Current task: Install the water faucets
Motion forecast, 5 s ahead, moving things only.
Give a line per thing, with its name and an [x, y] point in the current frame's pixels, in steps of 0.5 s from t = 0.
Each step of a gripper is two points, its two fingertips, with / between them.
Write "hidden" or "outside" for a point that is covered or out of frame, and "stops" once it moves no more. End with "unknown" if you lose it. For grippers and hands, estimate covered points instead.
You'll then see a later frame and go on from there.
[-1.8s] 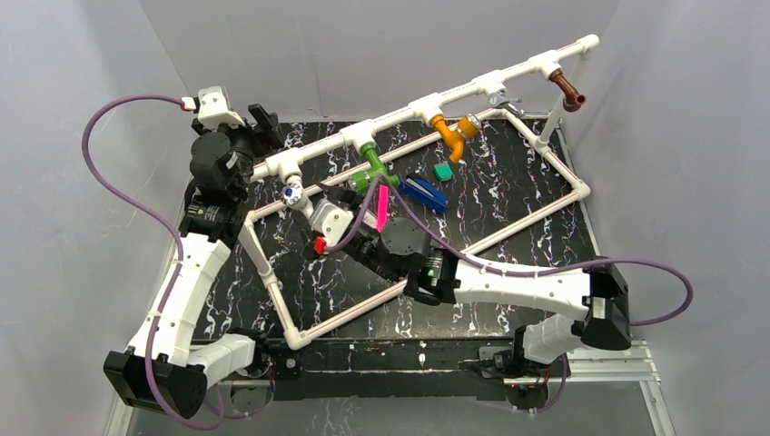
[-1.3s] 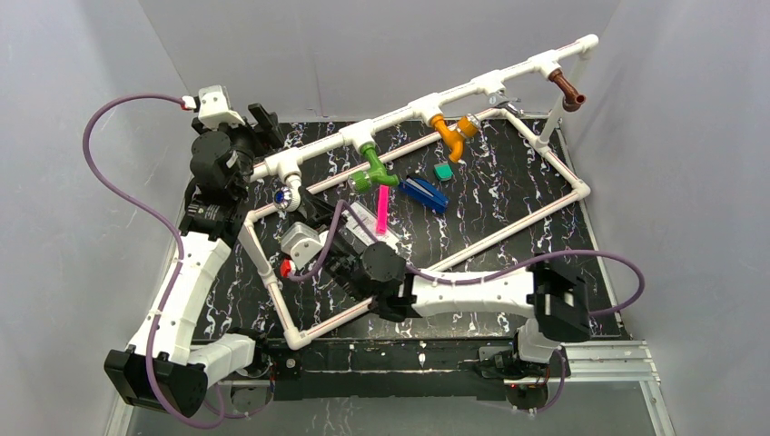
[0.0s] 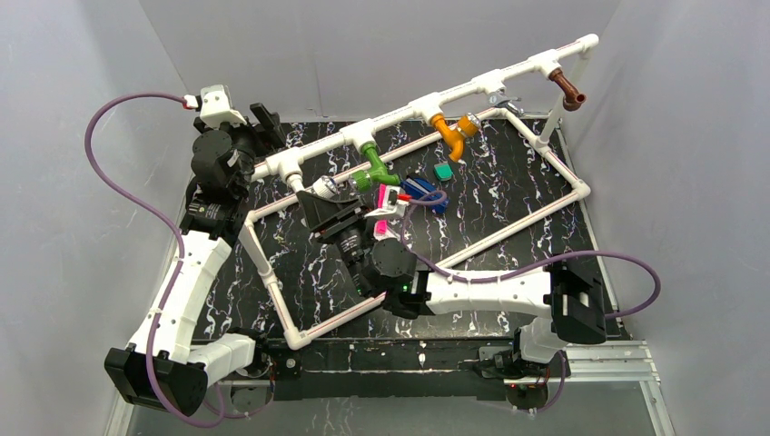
robot's right gripper: [303, 190]/[310, 193] [307, 191]/[308, 198] [312, 191]/[314, 205] [317, 191]/[327, 199] [318, 213]/[340, 202] [322, 237]/[338, 194] [327, 221]/[330, 185] [316, 215]/[305, 194] [309, 206]/[300, 193] [304, 198]/[302, 191] [300, 199]/[303, 189]

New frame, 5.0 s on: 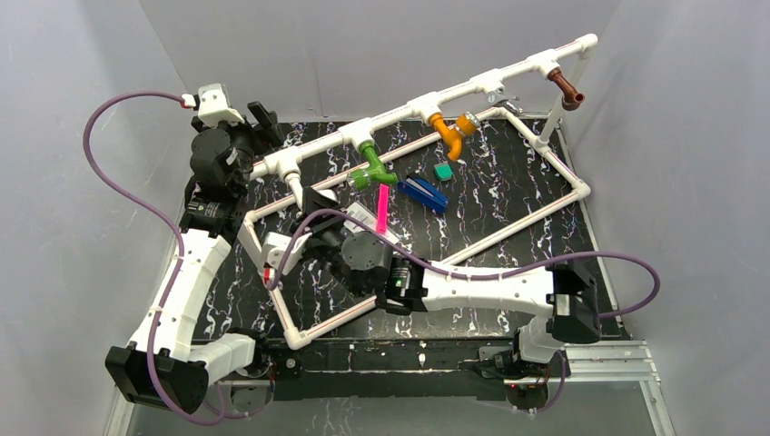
robot's right gripper: [300, 199]/[303, 189] [295, 199]/[306, 191] [295, 201]/[307, 197] [300, 194]/[310, 198] [296, 194]/[308, 195] [292, 185]/[313, 185] [289, 195]/[310, 194] [289, 195]/[298, 196] [291, 194]/[295, 199] [292, 193]/[294, 198] [295, 187]/[297, 201]

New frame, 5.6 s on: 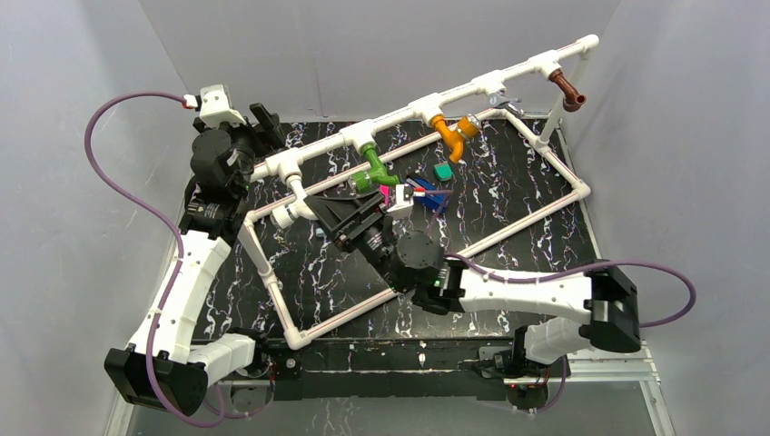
robot's right gripper: [307, 198]/[313, 211] [344, 210]/[360, 209] [342, 226]/[366, 196] [331, 239]/[339, 200] [316, 235]/[309, 210] [297, 212]/[290, 192] [294, 201]/[291, 191] [291, 199]/[293, 189] [290, 198]/[301, 188] [293, 196]/[307, 189] [294, 197]/[307, 194]

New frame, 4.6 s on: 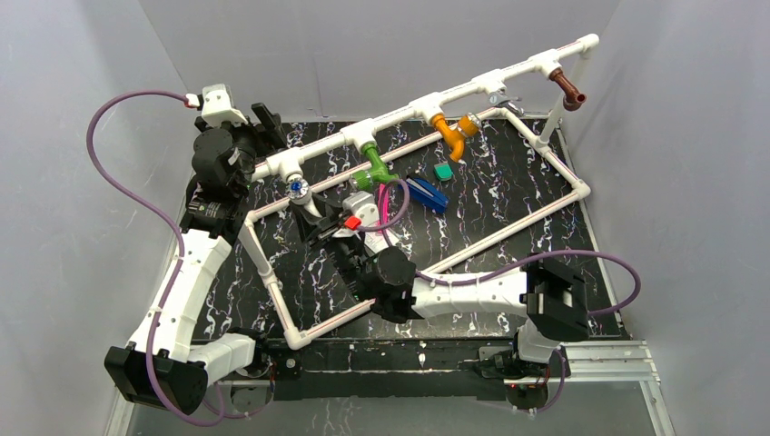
robot's right gripper: [293, 197]/[308, 190] [295, 196]/[306, 195] [296, 195]/[303, 198] [297, 195]/[306, 198] [320, 167]/[347, 165] [310, 189]/[343, 155] [326, 209]/[336, 171] [323, 218]/[308, 198] [319, 216]/[296, 203] [313, 204]/[294, 195] [304, 196]/[298, 192]

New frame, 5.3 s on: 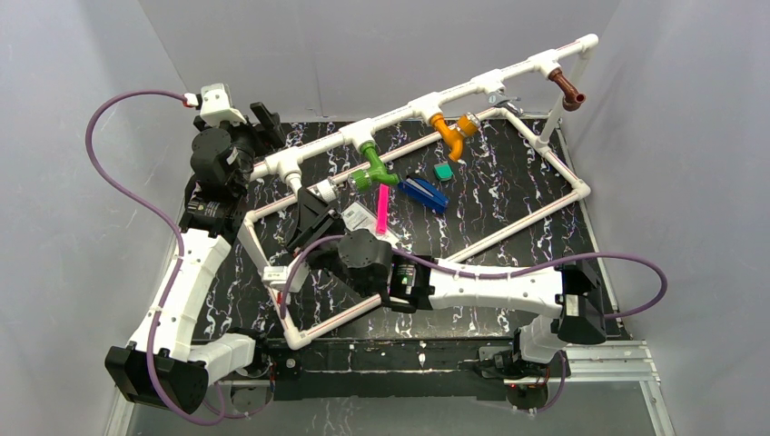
robot's right gripper: [303, 197]/[299, 190] [297, 199]/[303, 189] [288, 199]/[306, 186] [277, 206]/[303, 184] [272, 230]/[297, 190] [279, 220]/[293, 193] [285, 204]/[296, 187] [290, 192]/[297, 185] [286, 191]/[299, 182] [285, 190]/[301, 181] [284, 192]/[321, 161]

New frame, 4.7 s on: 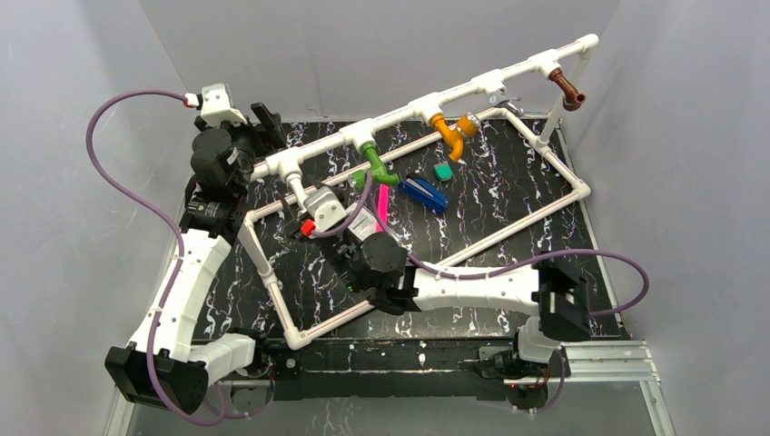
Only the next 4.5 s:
robot's left gripper: [242, 125]/[275, 119] [242, 125]/[275, 119] [242, 125]/[276, 119] [243, 126]/[276, 119] [253, 128]/[284, 119] [257, 120]/[287, 112] [254, 132]/[283, 133] [280, 164]/[305, 175] [287, 180]/[313, 196] [278, 175]/[305, 197]
robot's right gripper: [280, 194]/[307, 176] [295, 196]/[332, 159] [327, 234]/[353, 191] [371, 245]/[402, 212] [392, 254]/[425, 231] [409, 258]/[441, 245] [445, 215]/[477, 213] [482, 214]/[515, 216] [489, 220]/[522, 223] [491, 215]/[524, 218]

